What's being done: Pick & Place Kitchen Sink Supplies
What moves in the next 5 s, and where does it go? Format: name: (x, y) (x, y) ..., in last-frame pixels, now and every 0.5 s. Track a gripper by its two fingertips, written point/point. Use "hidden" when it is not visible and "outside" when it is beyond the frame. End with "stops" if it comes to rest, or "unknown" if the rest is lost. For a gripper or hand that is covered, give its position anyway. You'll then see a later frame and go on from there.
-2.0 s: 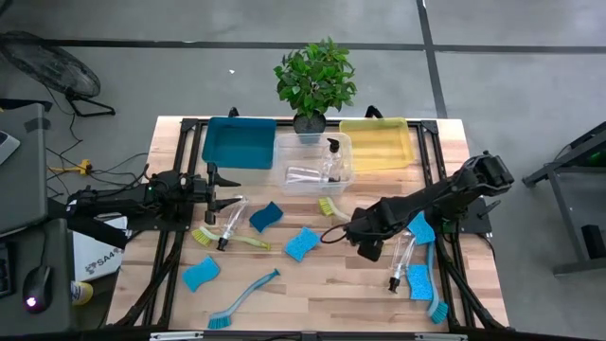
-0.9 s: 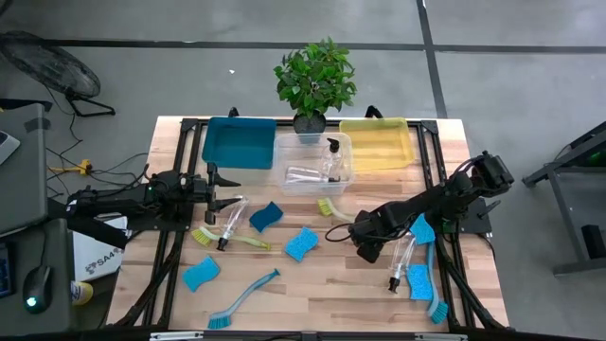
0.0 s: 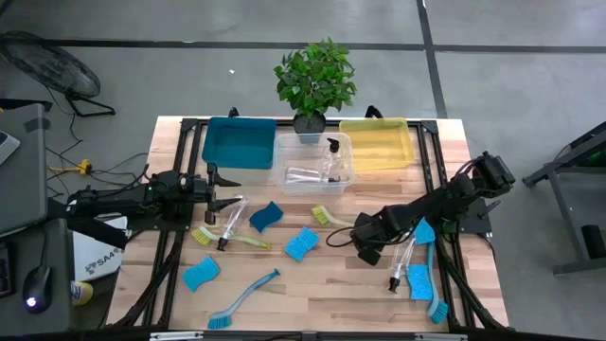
green dish brush: (343, 222) (335, 228) (329, 229) (318, 231) (302, 220) (287, 200) (281, 192) (280, 190) (280, 190) (281, 188) (275, 180)
robot's left gripper: (241, 187)/(240, 200) (241, 187)/(240, 200) (241, 187)/(240, 200) (241, 187)/(240, 200) (239, 184)/(239, 197) (237, 181)/(235, 196) (264, 176)/(263, 191) (286, 173)/(285, 188) (285, 182)/(282, 196) (285, 184)/(284, 187) (285, 183)/(285, 187)
robot's right gripper: (372, 244)/(374, 240) (371, 246)/(372, 243) (366, 244)/(367, 241) (347, 241)/(348, 238) (330, 227)/(331, 224) (304, 207)/(304, 204) (296, 201)/(296, 198) (297, 199)/(298, 196) (297, 197)/(298, 194) (298, 199)/(298, 196) (296, 206)/(299, 194)

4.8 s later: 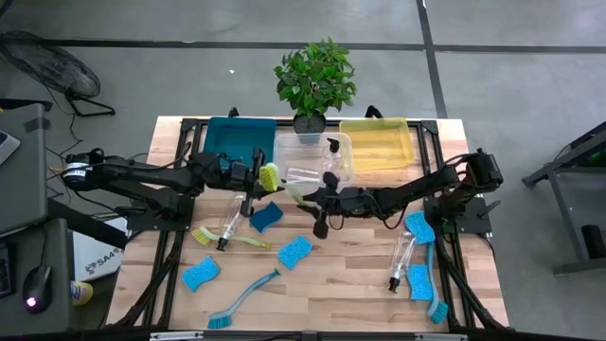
green dish brush: (281, 186) (265, 172) (250, 158) (234, 145) (231, 140) (233, 131) (235, 122) (235, 124) (235, 128) (234, 132) (235, 136)
robot's left gripper: (285, 184)/(285, 188) (284, 176)/(284, 180) (254, 157)/(255, 161) (236, 139)/(237, 142) (233, 133)/(235, 135) (234, 125)/(236, 128) (237, 117)/(238, 120) (240, 119)/(241, 122) (240, 124)/(241, 127) (241, 129)/(242, 131) (238, 128)/(240, 133)
robot's right gripper: (297, 204)/(298, 198) (300, 207)/(303, 192) (308, 223)/(310, 207) (309, 223)/(311, 208) stops

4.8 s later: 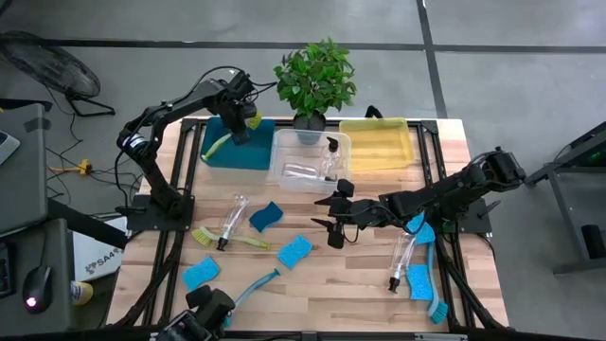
green dish brush: (234, 134) (238, 137) (241, 140) stops
robot's left gripper: (239, 129)/(240, 132) (237, 127)/(239, 133) (229, 131)/(232, 136) (225, 146)/(227, 152) (231, 172)/(232, 179) (215, 199)/(219, 205) (214, 221)/(219, 226) (211, 233)/(220, 242) (215, 234)/(226, 244) (217, 234)/(230, 243) (218, 233)/(231, 241)
robot's right gripper: (311, 219)/(314, 204) (312, 219)/(315, 205) (312, 219)/(315, 205) (312, 220)/(315, 205) (317, 227)/(319, 213) (317, 226)/(319, 211) (317, 226)/(319, 212) (318, 230)/(320, 216) (319, 234)/(321, 220) stops

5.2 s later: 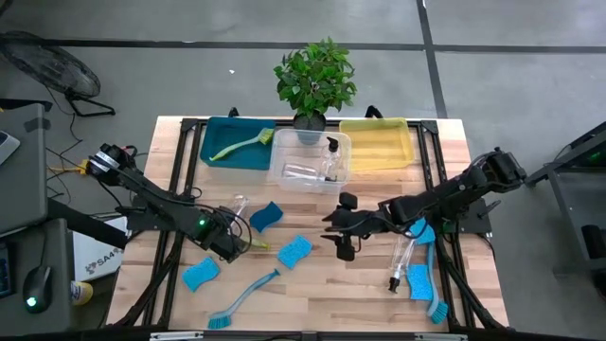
clear pump bottle: (233, 221) (233, 221) (229, 220) (216, 218) (223, 217) (230, 215) (236, 214) stops
robot's left gripper: (218, 233)/(231, 241) (217, 236)/(229, 245) (217, 251)/(227, 261) (213, 243)/(224, 255) (214, 240)/(224, 252) (220, 243)/(231, 254) (233, 235)/(242, 247) stops

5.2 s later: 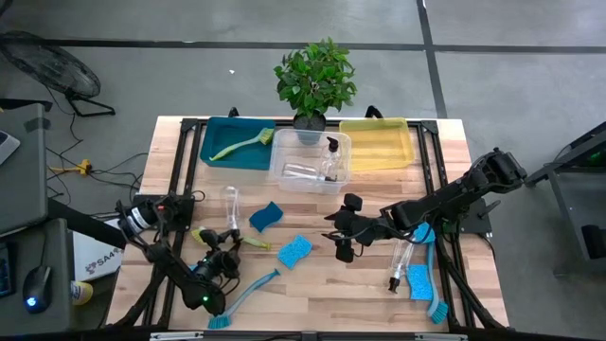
clear pump bottle: (233, 211) (237, 206) (224, 204) (226, 204) (249, 204) (260, 200) (260, 194) (260, 188) stops
robot's left gripper: (234, 230)/(240, 241) (235, 232)/(238, 236) (236, 234)/(236, 234) (239, 234)/(239, 234) (249, 231)/(249, 231) (237, 214)/(237, 214) (239, 216)/(239, 216) (229, 192)/(229, 192) (222, 178)/(222, 178) (236, 195)/(236, 195) (254, 202)/(254, 202)
robot's right gripper: (321, 234)/(324, 220) (321, 234)/(324, 220) (321, 234)/(324, 220) (321, 234)/(324, 220) (321, 233)/(324, 219) (321, 234)/(323, 219) (308, 235)/(311, 220) (300, 229)/(305, 215) stops

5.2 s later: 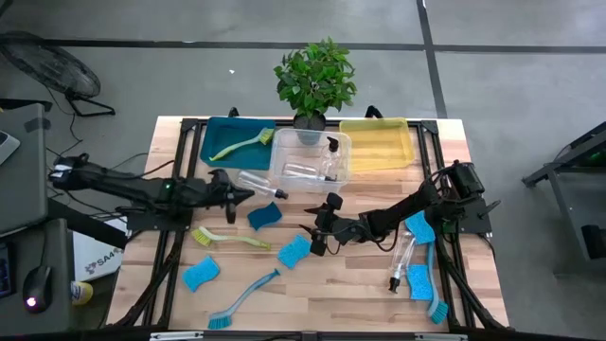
clear pump bottle: (260, 185) (260, 186) (260, 186) (260, 186) (263, 186) (268, 190) stops
robot's left gripper: (254, 191)/(254, 191) (242, 177)/(242, 177) (233, 174)/(233, 174) (231, 176)/(231, 176) (237, 182)/(237, 182) (244, 191)/(244, 191) stops
robot's right gripper: (300, 225)/(304, 212) (300, 222)/(306, 209) (301, 222)/(306, 210) (299, 219)/(305, 206) (297, 214)/(302, 201) (298, 215)/(302, 202) (302, 223)/(308, 211) (290, 217)/(294, 206) (291, 208)/(293, 196) (293, 202)/(294, 190) (293, 199)/(294, 190)

